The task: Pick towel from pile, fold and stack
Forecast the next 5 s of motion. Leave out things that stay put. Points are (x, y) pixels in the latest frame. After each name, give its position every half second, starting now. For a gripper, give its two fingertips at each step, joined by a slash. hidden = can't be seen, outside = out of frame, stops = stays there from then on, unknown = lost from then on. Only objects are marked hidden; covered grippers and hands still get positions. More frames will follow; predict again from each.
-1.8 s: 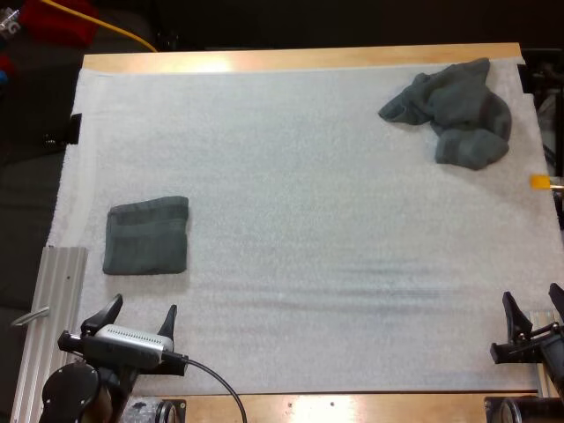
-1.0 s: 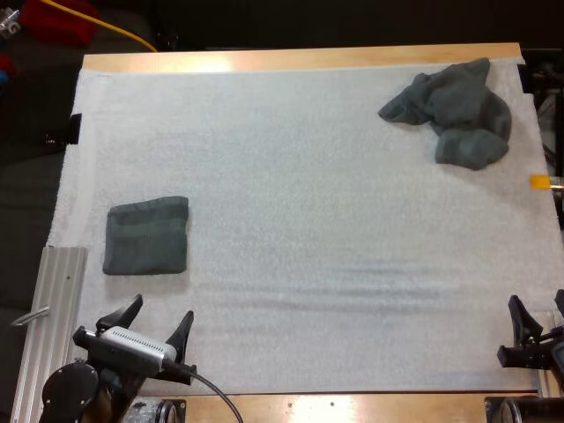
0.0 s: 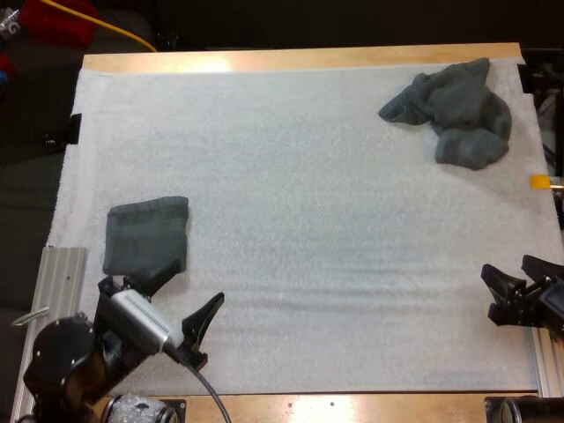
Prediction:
dark grey towel: (473, 117) (473, 117) (473, 117) (473, 117) (473, 117) (473, 117) (472, 122) (471, 136) (433, 174) (393, 211) (351, 248)
robot's left gripper: (180, 269)/(219, 296) (190, 244)/(228, 270) (192, 244)/(229, 270) (193, 245)/(230, 271) (198, 248)/(233, 276) (204, 253)/(237, 283) (205, 253)/(238, 283) stops
robot's right gripper: (486, 272)/(527, 255) (489, 230)/(530, 221) (480, 186)/(516, 189) (474, 171)/(507, 179) (471, 151)/(496, 169) (476, 147)/(487, 158) (476, 141)/(478, 142) (480, 133)/(482, 133) (443, 174)/(445, 173) (398, 208)/(400, 207) (337, 256)/(339, 255)

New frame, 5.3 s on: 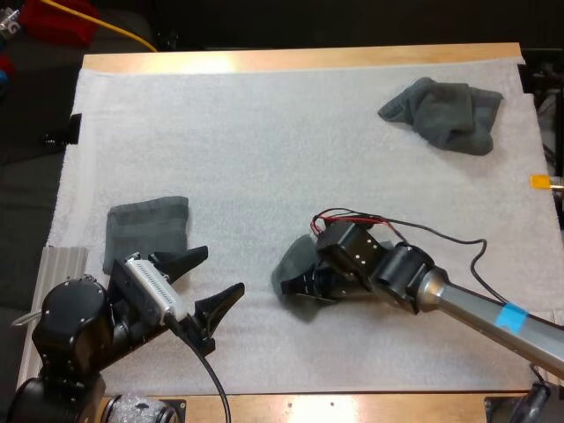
dark grey towel: (323, 273) (312, 287) (315, 284) (315, 284) (315, 284) (315, 284) (315, 284) (314, 283) (306, 247) (370, 147) (331, 211)
robot's left gripper: (208, 257)/(239, 285) (209, 258)/(240, 287) (210, 272)/(240, 297) stops
robot's right gripper: (304, 277)/(306, 276) (275, 285)/(302, 267) (333, 297)/(365, 274) (356, 294)/(387, 267) (366, 265)/(396, 247) (365, 270)/(394, 256) (359, 279)/(380, 271) (368, 270)/(370, 270) (359, 209)/(361, 208) (354, 136)/(355, 135) (313, 192)/(315, 190)

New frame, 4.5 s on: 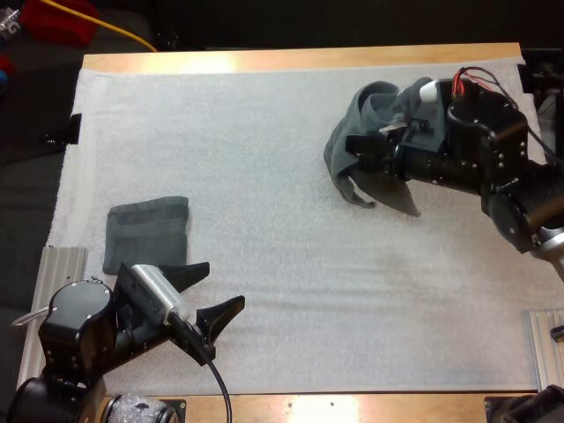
dark grey towel: (370, 147) (331, 211) (313, 251) (320, 249) (318, 240) stops
robot's left gripper: (210, 273)/(240, 298) (210, 273)/(240, 298) (210, 273)/(240, 298) (210, 273)/(240, 298) (210, 273)/(240, 298) (210, 273)/(240, 298) (210, 274)/(240, 297) (210, 289)/(239, 309) (209, 304)/(238, 321) stops
robot's right gripper: (354, 136)/(355, 135) (313, 192)/(315, 190) (321, 235)/(323, 233) (306, 207)/(307, 206) (300, 180)/(311, 176) (291, 193)/(326, 174) (328, 226)/(364, 204) (365, 279)/(401, 260) (367, 295)/(402, 280) (361, 283)/(394, 275) (351, 287)/(380, 285)

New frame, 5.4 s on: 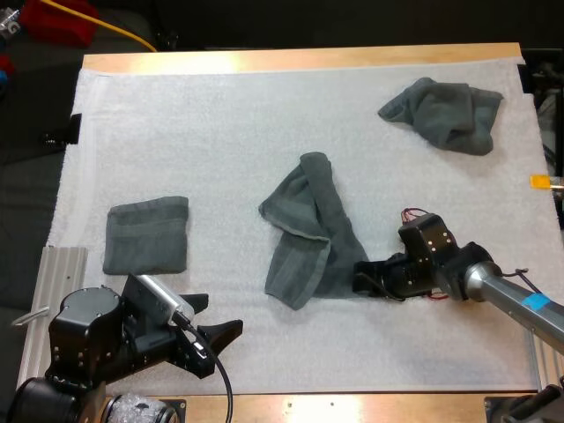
dark grey towel: (316, 236) (312, 231) (300, 240) (306, 246) (320, 254) stops
robot's left gripper: (209, 304)/(238, 321) (209, 304)/(238, 321) (209, 304)/(238, 321) (209, 304)/(238, 321) (218, 317)/(246, 326) (226, 323)/(251, 322) (245, 312)/(268, 305) (289, 326)/(317, 319) (292, 332)/(318, 319) (305, 335)/(329, 319) (314, 333)/(314, 333)
robot's right gripper: (359, 285)/(372, 285) (359, 265)/(359, 265) (325, 221)/(325, 220) (334, 244)/(334, 244) (386, 274)/(387, 273) (396, 276)/(397, 276) stops

